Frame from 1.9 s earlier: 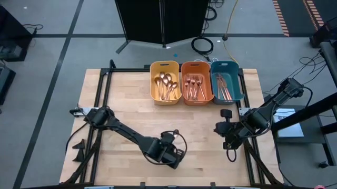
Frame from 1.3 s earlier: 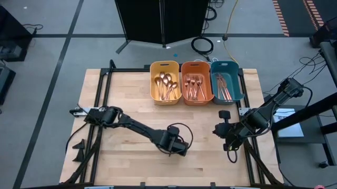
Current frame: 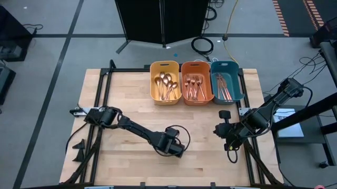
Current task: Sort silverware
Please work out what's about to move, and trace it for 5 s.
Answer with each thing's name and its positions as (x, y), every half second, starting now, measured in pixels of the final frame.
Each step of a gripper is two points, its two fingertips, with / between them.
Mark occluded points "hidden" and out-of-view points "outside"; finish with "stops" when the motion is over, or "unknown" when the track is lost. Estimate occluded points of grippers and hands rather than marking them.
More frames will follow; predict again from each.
robot's left gripper: (170, 141)/(171, 142) (175, 140)/(175, 140) (176, 115)/(176, 115) (165, 76)/(165, 76) (162, 78)/(164, 79) (172, 76)/(174, 78) (186, 98)/(186, 101) (172, 104)/(173, 107) (147, 102)/(146, 105) (141, 102)/(140, 104) (139, 102)/(138, 104)
robot's right gripper: (214, 132)/(214, 132) (215, 132)/(215, 132) (216, 130)/(216, 130) (200, 109)/(200, 109) (200, 98)/(200, 98) (199, 105)/(199, 105) (228, 111)/(228, 111) (219, 110)/(219, 110) (211, 104)/(211, 104) (216, 103)/(216, 103) (219, 106)/(219, 106)

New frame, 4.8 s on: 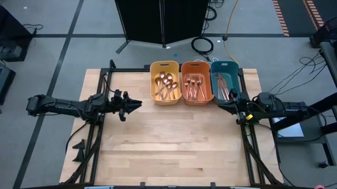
robot's left gripper: (142, 103)/(142, 105) (135, 102)/(135, 104) (136, 110)/(135, 112) (137, 103)/(137, 105) stops
robot's right gripper: (218, 106)/(218, 106) (218, 107)/(218, 107) (213, 111)/(213, 111) (212, 113)/(212, 113) (211, 116)/(211, 116) stops

